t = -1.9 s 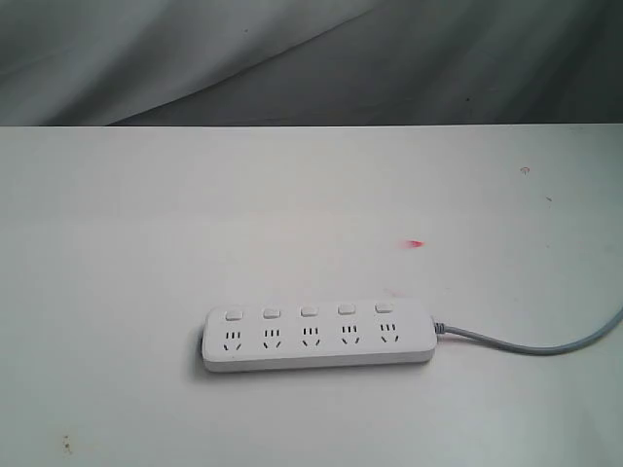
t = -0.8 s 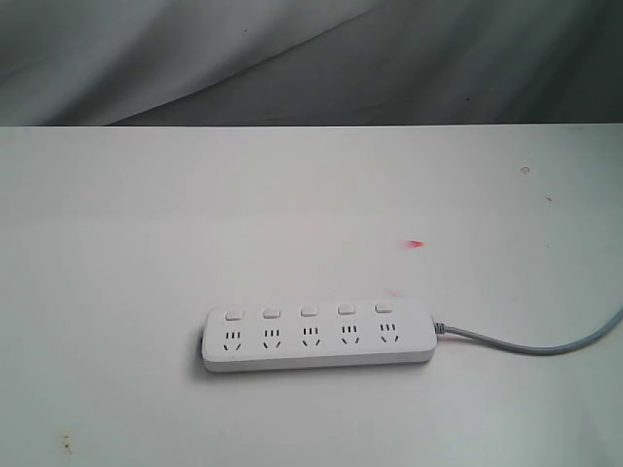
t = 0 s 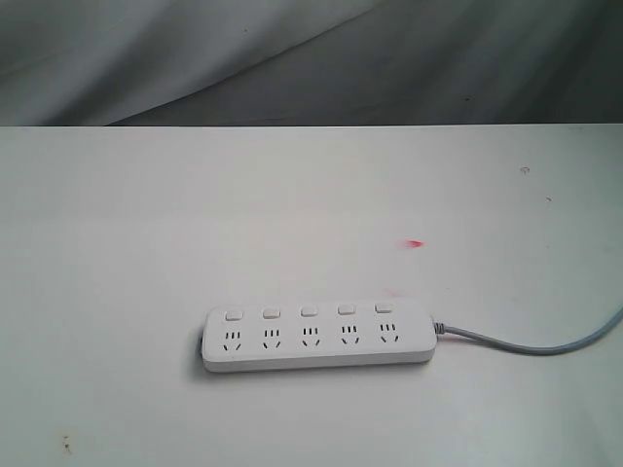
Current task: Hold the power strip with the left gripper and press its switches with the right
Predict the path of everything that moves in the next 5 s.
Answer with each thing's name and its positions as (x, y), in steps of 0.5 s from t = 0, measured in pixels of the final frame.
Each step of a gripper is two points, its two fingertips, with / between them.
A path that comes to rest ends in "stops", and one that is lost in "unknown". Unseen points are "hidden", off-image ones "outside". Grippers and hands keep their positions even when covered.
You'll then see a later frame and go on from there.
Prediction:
robot's left gripper: outside outside (5, 170)/(5, 170) (51, 217)/(51, 217) (75, 239)/(75, 239) (109, 243)/(109, 258) (140, 284)/(127, 346) (204, 300)/(194, 365) (226, 291)/(214, 354) (227, 307)/(217, 367) (230, 304)/(222, 364)

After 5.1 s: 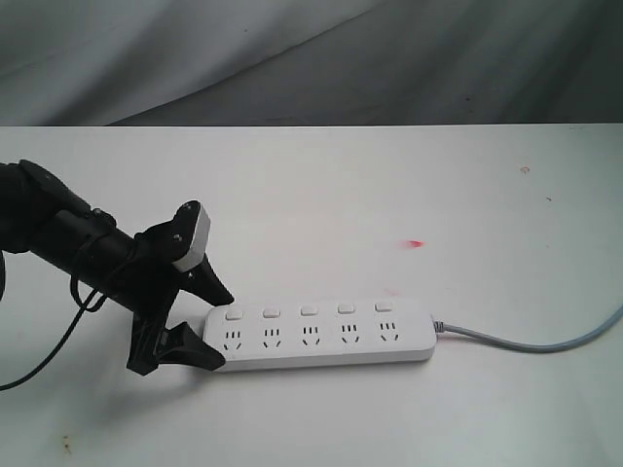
robot's right gripper: outside outside outside outside outside outside outside (397, 155)/(397, 155) (284, 234)/(294, 211) (271, 235)/(290, 206) (235, 279)/(250, 242)

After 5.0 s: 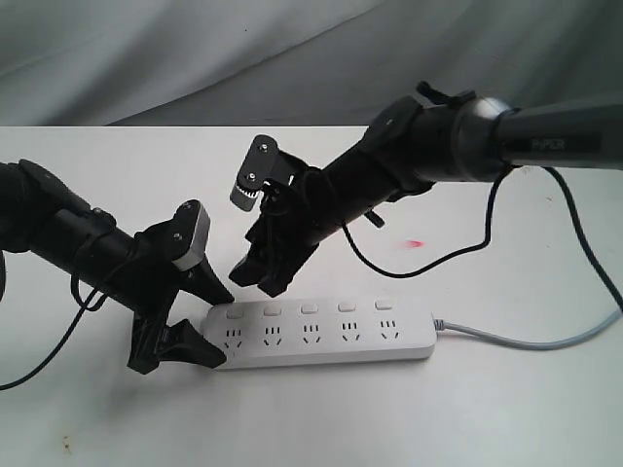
robot's right gripper: (235, 279)/(250, 242) (229, 298)/(242, 260) (225, 308)/(238, 269) (235, 311)/(248, 271) (234, 315)/(248, 277) (226, 311)/(243, 274) (245, 259)/(258, 219) (262, 292)/(275, 253) (263, 308)/(277, 270) (267, 313)/(282, 277) (265, 258)/(280, 218)

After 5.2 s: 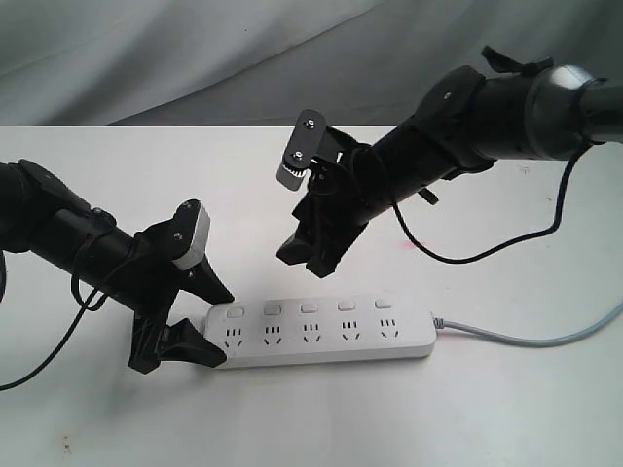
robot's right gripper: (281, 257)/(295, 219) (293, 281)/(307, 243) (300, 294)/(313, 257) (301, 303)/(314, 266) (301, 312)/(317, 277) (315, 312)/(332, 279) (315, 259)/(332, 222) (335, 259)/(352, 223) (336, 293)/(352, 258) (344, 300)/(361, 265) (344, 303)/(361, 269)

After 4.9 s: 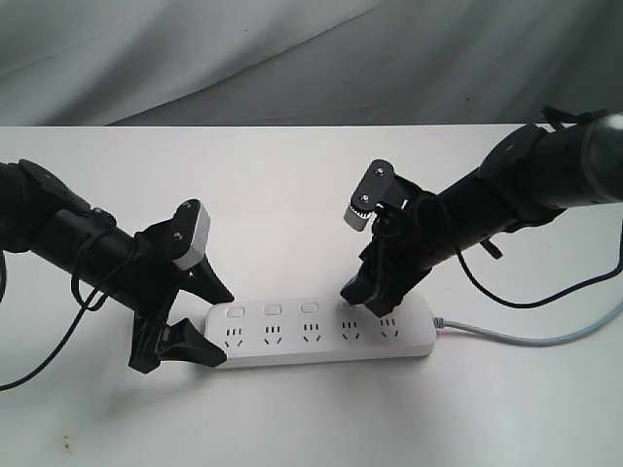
robot's right gripper: (344, 299)/(361, 265) (342, 306)/(359, 273) (330, 304)/(349, 272) (351, 253)/(369, 219) (364, 290)/(381, 255) (367, 298)/(385, 264) (373, 302)/(390, 268) (374, 305)/(394, 273) (384, 306)/(404, 276) (387, 197)/(417, 166) outside

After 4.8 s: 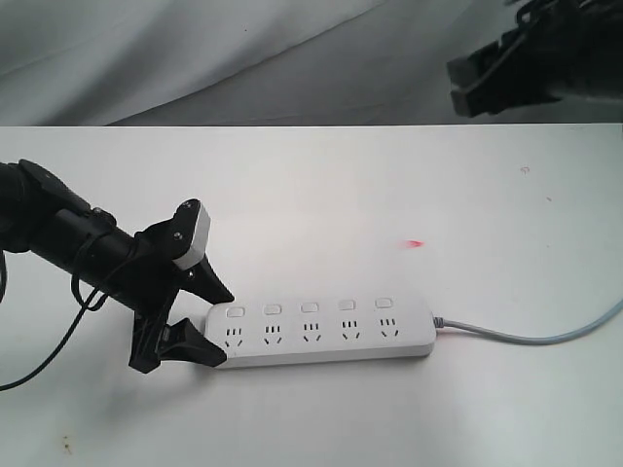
robot's right gripper: (449, 75)/(499, 49) outside outside outside outside outside outside outside outside stops

